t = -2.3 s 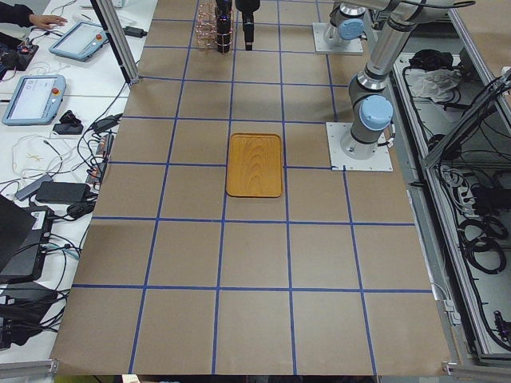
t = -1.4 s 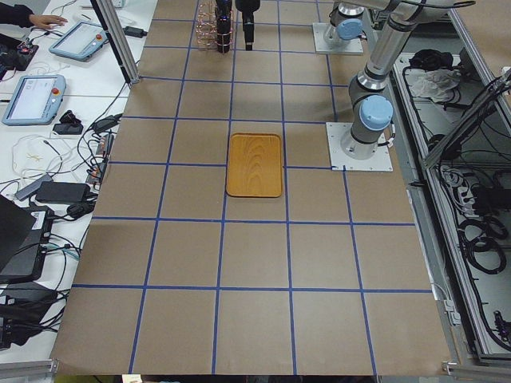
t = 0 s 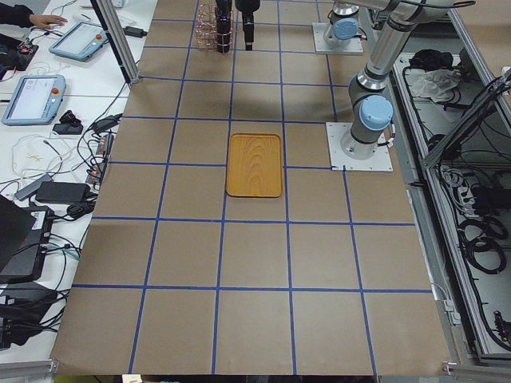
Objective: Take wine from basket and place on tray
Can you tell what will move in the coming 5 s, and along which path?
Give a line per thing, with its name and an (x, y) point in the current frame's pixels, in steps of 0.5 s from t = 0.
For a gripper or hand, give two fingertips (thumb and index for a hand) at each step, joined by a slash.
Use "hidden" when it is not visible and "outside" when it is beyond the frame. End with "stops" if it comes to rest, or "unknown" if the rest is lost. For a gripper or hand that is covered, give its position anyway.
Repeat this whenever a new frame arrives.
dark wine bottle: (224, 18) (224, 18) (223, 14) (224, 8) (239, 12) (254, 17) (255, 38) (249, 63) (247, 69) stops
robot's right gripper: outside outside outside outside outside outside (250, 23)/(251, 18) (246, 42)/(247, 37) (244, 49)/(245, 44) (245, 50)/(246, 45) (240, 40)/(242, 28)

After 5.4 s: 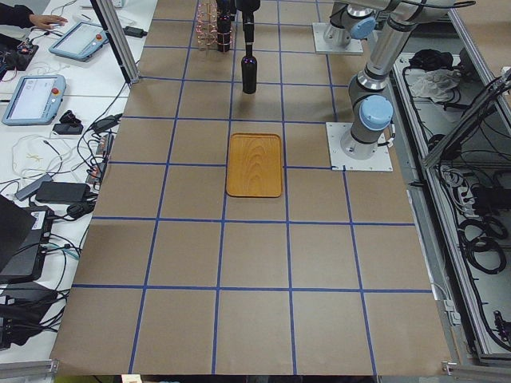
hand on the left: (58, 17)/(67, 21) (58, 17)/(67, 21) (58, 17)/(67, 21) (57, 17)/(64, 22) (56, 18)/(61, 23) (55, 18)/(58, 24) stops
robot's left gripper: (249, 50)/(248, 33) (249, 50)/(248, 33) (249, 50)/(248, 33) (250, 51)/(248, 34) (249, 51)/(248, 35) (243, 50)/(240, 33) (245, 43)/(241, 28) (248, 49)/(246, 35) (249, 51)/(247, 39) (253, 49)/(252, 44) (252, 47)/(252, 41)
robot's right gripper: (233, 17)/(234, 5) outside outside outside outside outside outside stops

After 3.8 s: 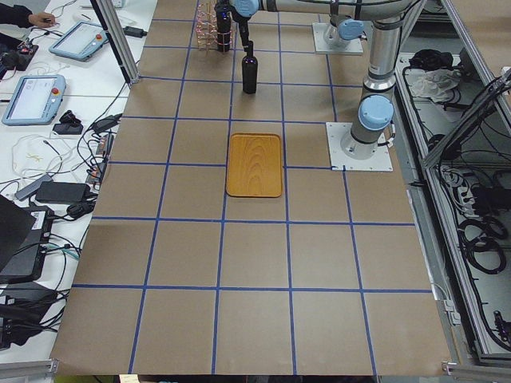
dark wine bottle: (249, 71) (249, 70) (248, 68) (250, 82) (255, 111) (259, 141) (259, 146) stops
hand on the right: outside outside outside (488, 298)/(483, 304) (471, 264)/(466, 268) (453, 231)/(448, 233) (451, 227)/(446, 230) (450, 226)/(445, 229) (449, 225)/(445, 227) (449, 222)/(444, 225) (448, 219)/(443, 223)
robot's left gripper: (248, 51)/(246, 37) (251, 51)/(251, 43) (252, 47)/(251, 42) (254, 52)/(254, 46) (260, 85)/(260, 79) (263, 122)/(263, 115) (262, 128)/(262, 120) (258, 124)/(258, 106) (254, 79)/(250, 63) (255, 62)/(251, 47) (255, 61)/(251, 46)

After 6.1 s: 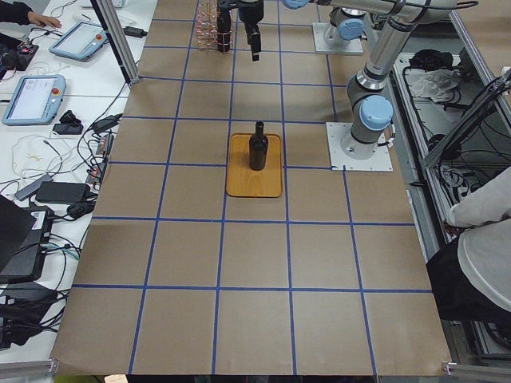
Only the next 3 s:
hand on the right: outside outside (447, 238)/(442, 242) (449, 235)/(444, 239) (450, 232)/(446, 235) (449, 220)/(444, 223) (445, 201)/(440, 205)

